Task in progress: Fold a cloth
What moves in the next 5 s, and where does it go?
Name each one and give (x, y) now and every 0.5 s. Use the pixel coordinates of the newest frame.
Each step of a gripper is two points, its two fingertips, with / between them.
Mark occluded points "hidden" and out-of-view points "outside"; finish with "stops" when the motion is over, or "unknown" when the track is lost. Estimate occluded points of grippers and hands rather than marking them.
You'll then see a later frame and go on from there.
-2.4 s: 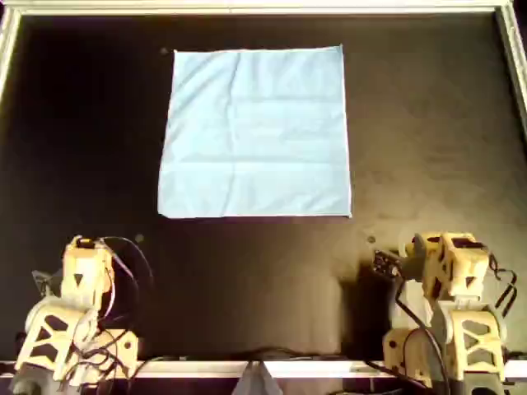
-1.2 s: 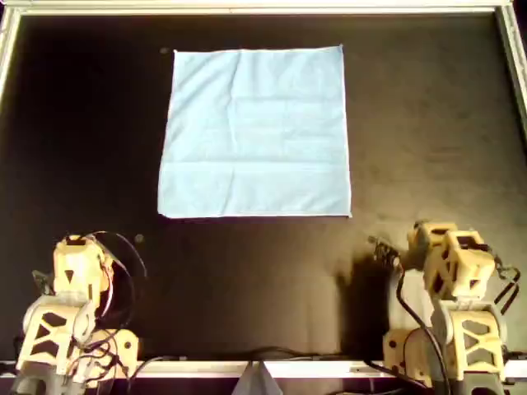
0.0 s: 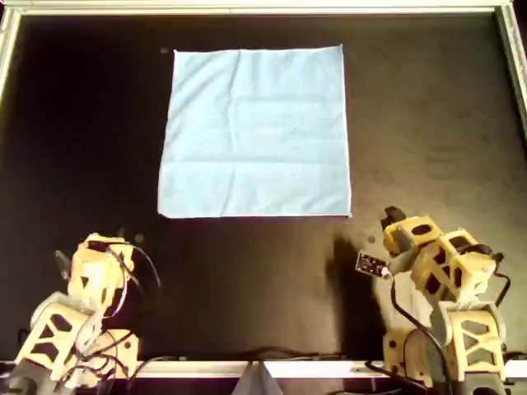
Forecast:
left gripper: (119, 230)/(124, 230) (128, 222)/(140, 221) (138, 224)/(154, 226) (147, 220)/(164, 228) (156, 209)/(172, 221) (161, 202)/(177, 216) (162, 202)/(177, 215) (166, 204)/(175, 211) (169, 206)/(172, 209) (160, 212)/(164, 215) (161, 205)/(164, 207)
right gripper: (382, 221)/(389, 208) (373, 233)/(382, 216) (354, 241)/(356, 225) (344, 236)/(339, 221) (342, 224)/(336, 206) (341, 215)/(332, 195) (340, 213)/(331, 193) (341, 209)/(335, 197) (341, 206)/(339, 202) (339, 211)/(338, 208) (339, 205)/(338, 202)

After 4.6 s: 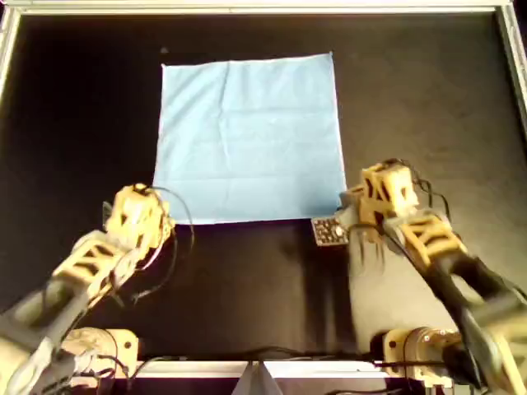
light blue cloth: (249, 142) (252, 142) (253, 138) (254, 122) (254, 115) stops
left gripper: (158, 214)/(161, 216) (161, 203)/(164, 205) (172, 177)/(175, 179) (170, 133)/(174, 135) (174, 109)/(177, 111) (174, 102)/(178, 103) (168, 91)/(182, 88) (154, 86)/(169, 83) (111, 118)/(125, 112) (96, 183)/(106, 177) (109, 199)/(116, 194)
right gripper: (338, 212)/(338, 209) (339, 204)/(339, 200) (332, 177)/(333, 173) (331, 120)/(332, 116) (328, 94)/(329, 90) (327, 86)/(330, 79) (329, 86)/(334, 70) (337, 77)/(343, 61) (368, 110)/(374, 92) (390, 185)/(396, 170) (407, 193)/(416, 180)

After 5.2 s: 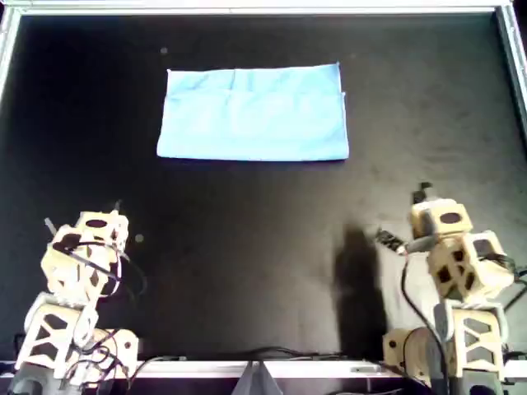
light blue cloth: (254, 114) (254, 114) (254, 114) (254, 114) (254, 114) (254, 114) (255, 115) (256, 120) (260, 138) (264, 158) (266, 168)
left gripper: (114, 206)/(119, 201) (111, 207)/(128, 202) (136, 169)/(153, 171) (148, 150)/(164, 157) (151, 146)/(166, 159) (156, 146)/(168, 157) (162, 148)/(167, 153) (164, 155)/(167, 158) (167, 178)/(170, 181) (167, 201)/(172, 205) (163, 209)/(170, 216)
right gripper: (413, 196)/(424, 184) (375, 219)/(381, 202) (339, 189)/(336, 174) (334, 165)/(328, 148) (332, 163)/(326, 146) (332, 156)/(325, 138) (333, 152)/(329, 143) (334, 155)/(332, 151) (340, 170)/(339, 167) (348, 189)/(345, 184) (350, 202)/(346, 192)

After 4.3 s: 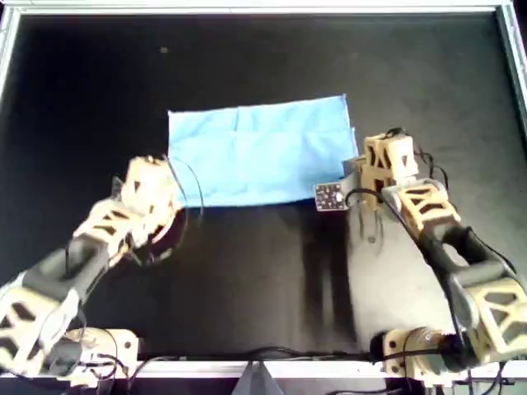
light blue cloth: (263, 154) (265, 164) (266, 174) stops
left gripper: (169, 197)/(172, 200) (164, 206)/(171, 212) (160, 214)/(169, 223) (148, 214)/(158, 215) (134, 210)/(145, 206) (130, 207)/(141, 204) (99, 207)/(109, 202) (95, 213)/(104, 210) stops
right gripper: (347, 184)/(345, 180) (349, 197)/(346, 189) (351, 210)/(347, 197) (355, 225)/(353, 209) (362, 228)/(364, 212) (366, 225)/(370, 211) (368, 242)/(372, 228) (360, 241)/(361, 226) (358, 231)/(357, 213) (357, 216)/(354, 202) (356, 207)/(355, 203)

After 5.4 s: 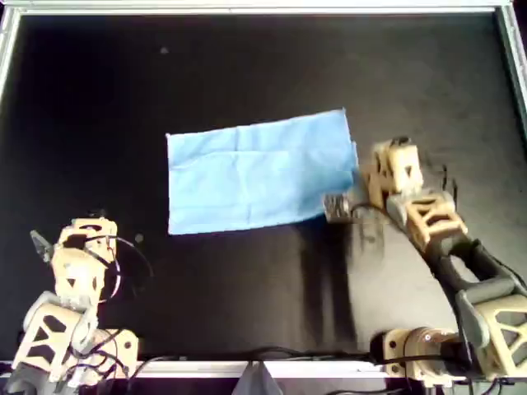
light blue cloth: (262, 174) (246, 172) (228, 171) (219, 174) stops
left gripper: (95, 212)/(104, 209) (95, 212)/(104, 209) (95, 212)/(104, 209) (95, 212)/(104, 209) (96, 214)/(104, 211) (97, 216)/(105, 213) (94, 215)/(102, 213) (85, 211)/(93, 207) (79, 214)/(86, 211) (93, 245)/(98, 246) (97, 258)/(102, 260)
right gripper: (352, 182)/(352, 178) (281, 172)/(282, 168) (220, 176)/(222, 172) (190, 199)/(191, 192) (219, 179)/(221, 168) (275, 123)/(280, 108) (329, 111)/(335, 96) (378, 167)/(385, 157) (417, 213)/(424, 207) (417, 214)/(423, 210) (415, 234)/(420, 230)

